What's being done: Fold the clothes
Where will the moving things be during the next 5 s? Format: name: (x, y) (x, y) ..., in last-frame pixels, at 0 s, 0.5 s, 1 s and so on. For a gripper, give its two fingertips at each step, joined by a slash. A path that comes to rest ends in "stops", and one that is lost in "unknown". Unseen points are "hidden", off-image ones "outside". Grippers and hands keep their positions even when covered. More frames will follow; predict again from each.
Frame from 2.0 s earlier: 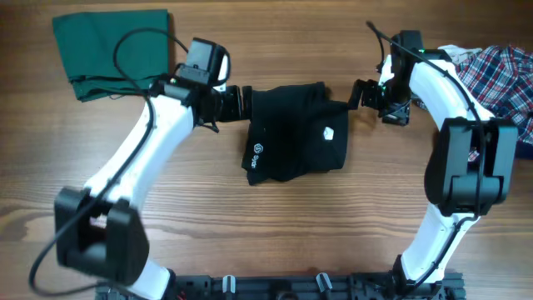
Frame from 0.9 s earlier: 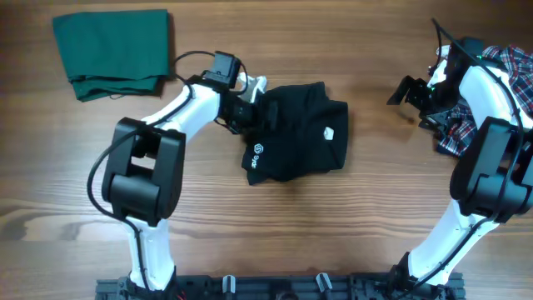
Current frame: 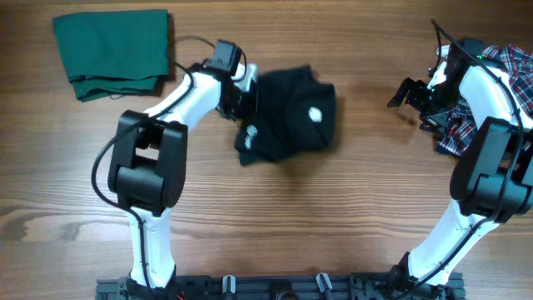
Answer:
black polo shirt with white logo: (286, 115) (228, 61) (198, 40) (167, 30) (147, 24) (125, 26) (110, 34) (110, 46) (102, 51) stops
robot's left gripper: (259, 113)/(260, 113) (203, 59)/(204, 59) (173, 30)/(174, 30) (133, 30)/(133, 30) (119, 5)/(119, 5) (117, 6)/(118, 5) (81, 19)/(84, 17) (77, 32)/(93, 24) (52, 59)/(81, 32) (85, 99)/(100, 65) (90, 94)/(106, 67)

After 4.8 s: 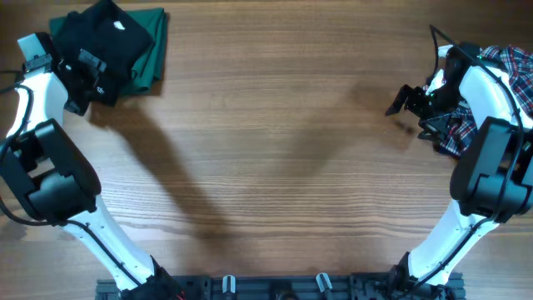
black polo shirt with white logo: (102, 52) (107, 52) (113, 46) (116, 50) (119, 54) (121, 52) (118, 53) stops
robot's left gripper: (90, 101)/(107, 70) (117, 83)/(118, 82) (135, 49)/(135, 49) (148, 42)/(139, 10) (140, 28)/(133, 7) (124, 62)/(126, 57) (79, 76)/(87, 67) (120, 55)/(120, 55) (153, 79)/(153, 79) (108, 17)/(112, 15) (80, 65)/(92, 56)

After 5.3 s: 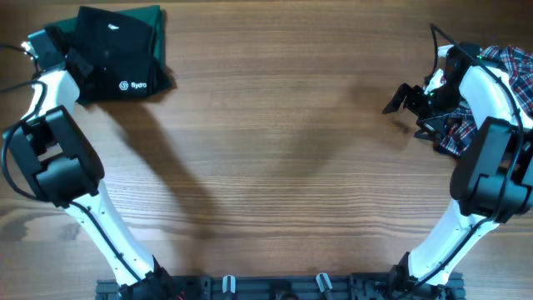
black polo shirt with white logo: (117, 57) (116, 58) (107, 45) stops
folded green garment: (108, 53) (107, 53) (102, 42) stops
robot's left gripper: (65, 76)/(77, 65) (97, 51)/(114, 40) (119, 63)/(140, 51) (120, 69)/(140, 58) (132, 77)/(140, 72) (104, 60)/(137, 39) (63, 68)/(112, 45) (46, 113)/(104, 92) (54, 125)/(110, 103) (54, 125)/(110, 103) (81, 151)/(131, 133)
robot's right gripper: (386, 112)/(415, 134) (385, 112)/(414, 133) (385, 112)/(414, 134) (385, 111)/(414, 133) (385, 112)/(414, 133) (385, 109)/(414, 131) (386, 104)/(414, 127) (396, 66)/(423, 86) (397, 61)/(424, 81) stops

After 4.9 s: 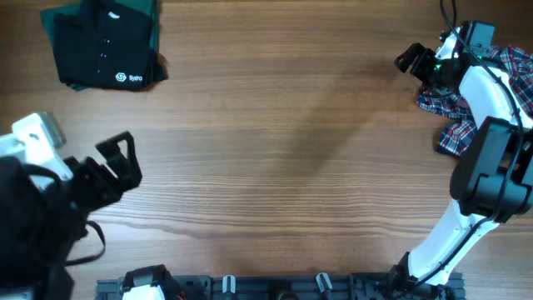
robot's left gripper: (75, 156)/(127, 135) (140, 152)/(184, 152) (156, 155)/(200, 167) stops
robot's right gripper: (397, 61)/(424, 81) (397, 61)/(424, 81) (397, 61)/(424, 81) (397, 61)/(424, 81) (397, 61)/(424, 81) (396, 61)/(423, 80) (397, 10)/(440, 24) (415, 83)/(463, 93) (390, 146)/(435, 144) (376, 155)/(420, 150) (376, 155)/(420, 150)

